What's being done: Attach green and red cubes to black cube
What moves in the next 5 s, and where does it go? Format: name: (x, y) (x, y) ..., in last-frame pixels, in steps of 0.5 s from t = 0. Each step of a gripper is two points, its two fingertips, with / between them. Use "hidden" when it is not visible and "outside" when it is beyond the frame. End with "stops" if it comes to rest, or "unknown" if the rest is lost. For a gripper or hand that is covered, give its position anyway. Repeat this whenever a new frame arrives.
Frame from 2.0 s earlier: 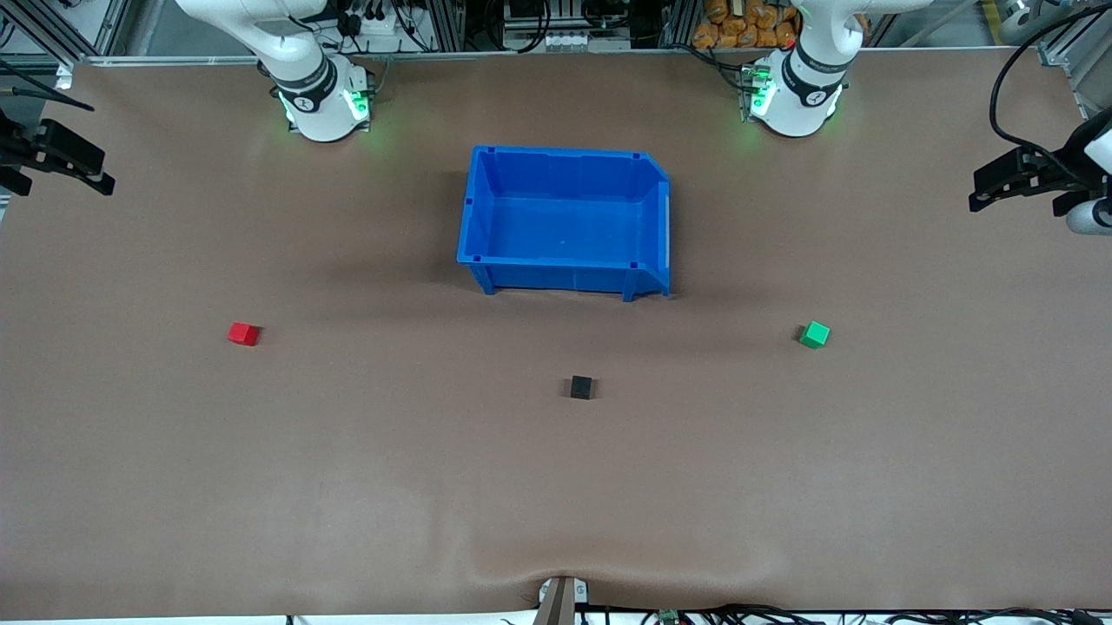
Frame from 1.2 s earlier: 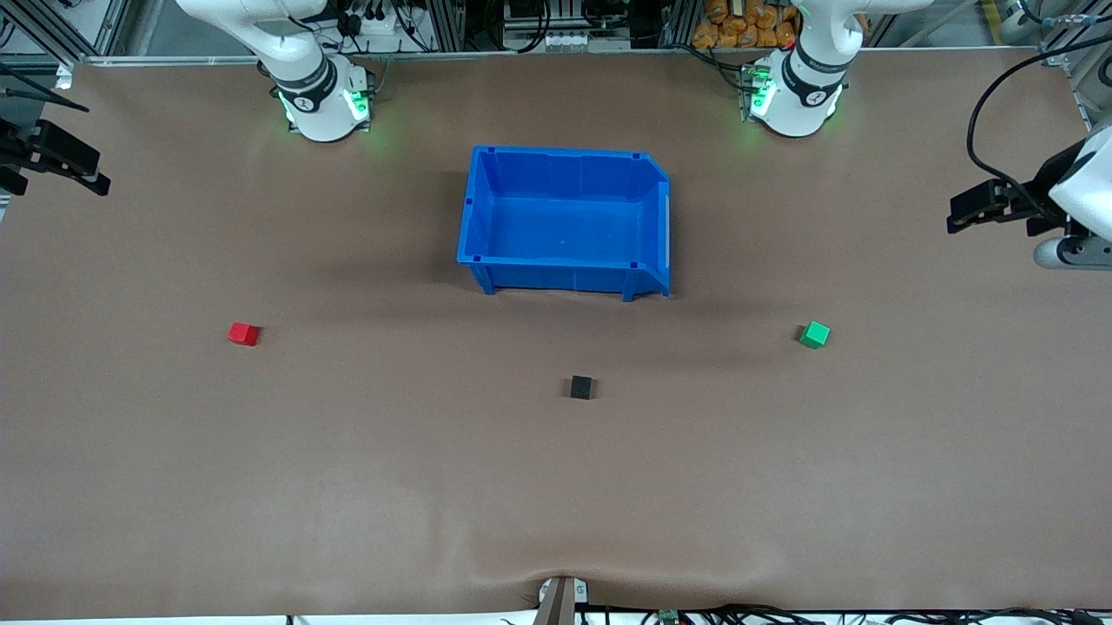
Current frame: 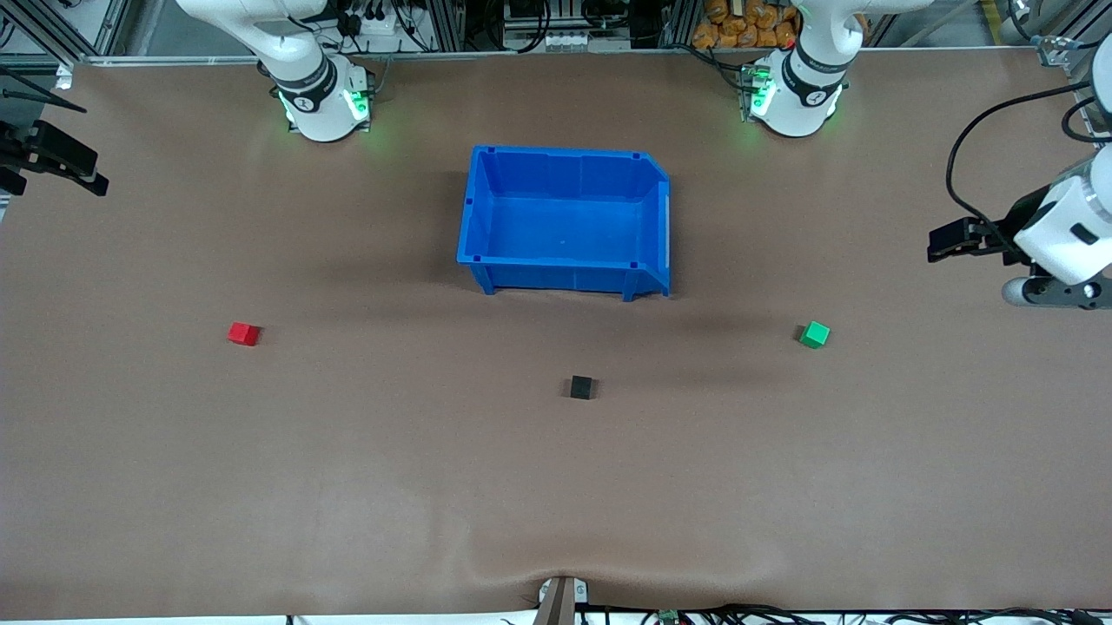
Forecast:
robot's left gripper: (935, 261)/(1006, 263) (923, 280)/(991, 282) (897, 309)/(960, 312) (855, 320)/(914, 326) (820, 323)/(875, 332) (810, 338)/(862, 346) (805, 352)/(855, 354) (803, 339)/(851, 348) (804, 331)/(850, 348) (796, 330)/(839, 349) (792, 333)/(835, 351)
robot's right gripper: (27, 189)/(103, 188) (19, 188)/(95, 189) (19, 188)/(95, 189) (19, 188)/(95, 189) (19, 188)/(95, 189) (24, 201)/(97, 203) (42, 220)/(111, 223) (44, 258)/(107, 262) (124, 283)/(178, 286) (194, 346)/(240, 348) (218, 343)/(252, 345)

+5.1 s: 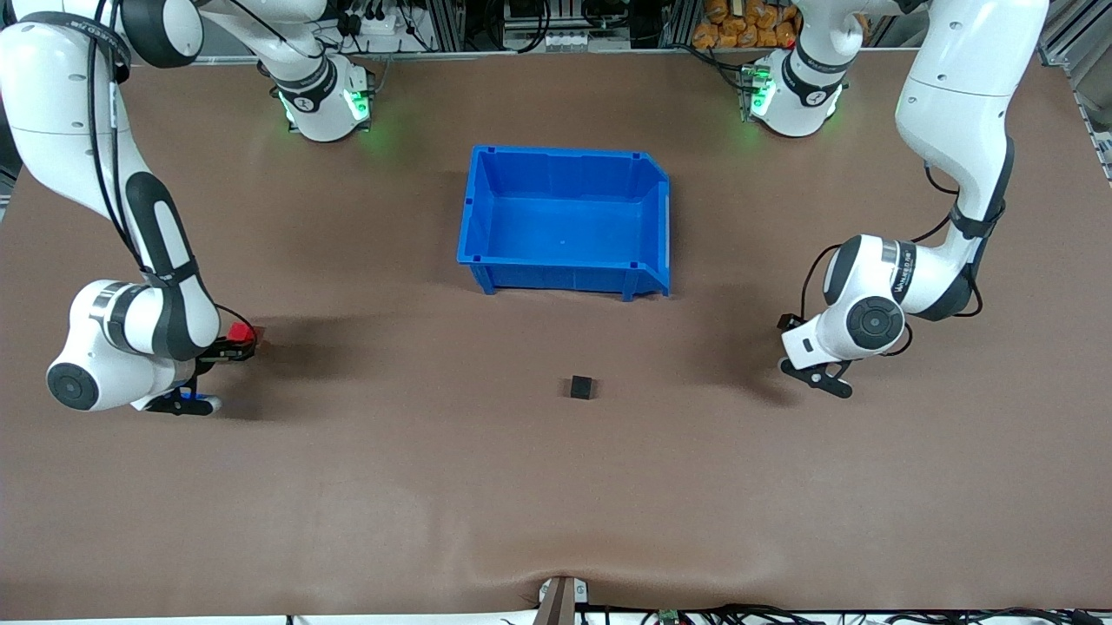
red cube: (243, 333) (254, 332) (335, 362) (440, 386) (501, 390) (528, 387) (555, 383) stops
green cube: hidden hidden hidden (804, 361) (793, 368) (771, 380) (749, 393) (696, 382) (646, 369) (618, 365) (609, 373)
robot's left gripper: (791, 333)/(835, 351) (806, 338)/(825, 345) (806, 348)/(826, 350) (801, 364)/(819, 357) (804, 382)/(816, 366) (797, 390)/(805, 372) (759, 403)/(758, 383) (704, 391)/(700, 371) (651, 377)/(648, 358) (623, 374)/(624, 355) (616, 382)/(617, 364)
robot's right gripper: (222, 341)/(251, 343) (242, 332)/(259, 338) (322, 354)/(331, 371) (442, 384)/(445, 404) (519, 384)/(519, 404) (539, 380)/(539, 399) (555, 373)/(555, 393) (543, 376)/(544, 416) (450, 382)/(460, 430) (332, 366)/(359, 411) (156, 342)/(214, 362)

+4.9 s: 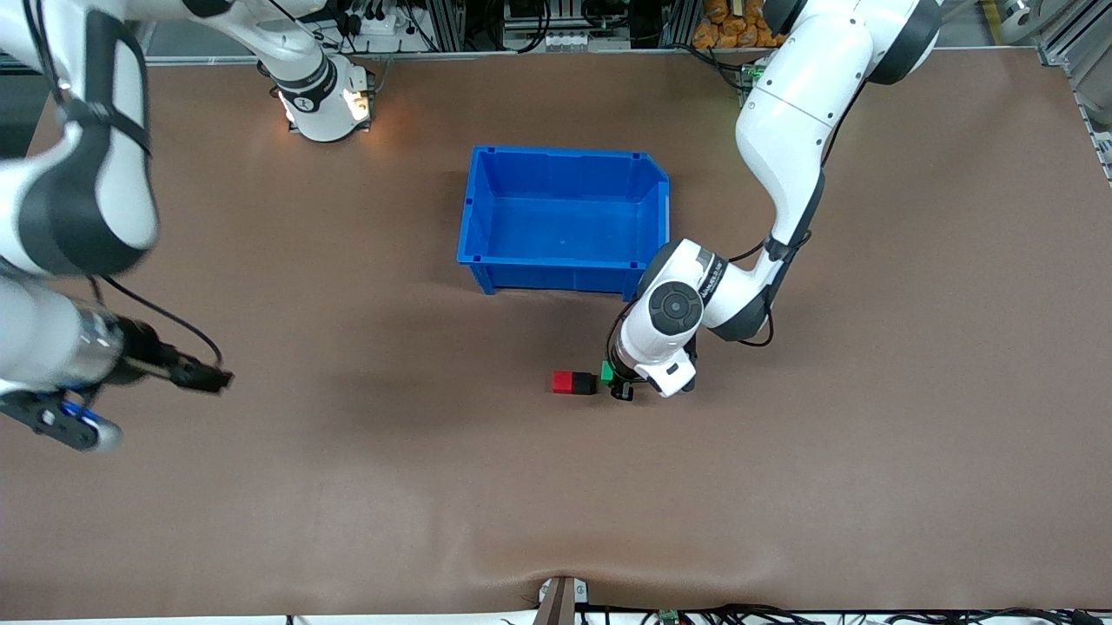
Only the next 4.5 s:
robot's left gripper: (616, 381)/(617, 363) (611, 389)/(612, 370) (606, 398)/(607, 378) (601, 410)/(603, 366) (647, 412)/(656, 363) (771, 379)/(798, 331) (869, 340)/(918, 310) (916, 255)/(985, 254) (915, 214)/(989, 215) (921, 199)/(998, 201)
robot's right gripper: (174, 354)/(228, 379) (41, 268)/(115, 268) (39, 216)/(107, 217) (7, 189)/(81, 189) stops

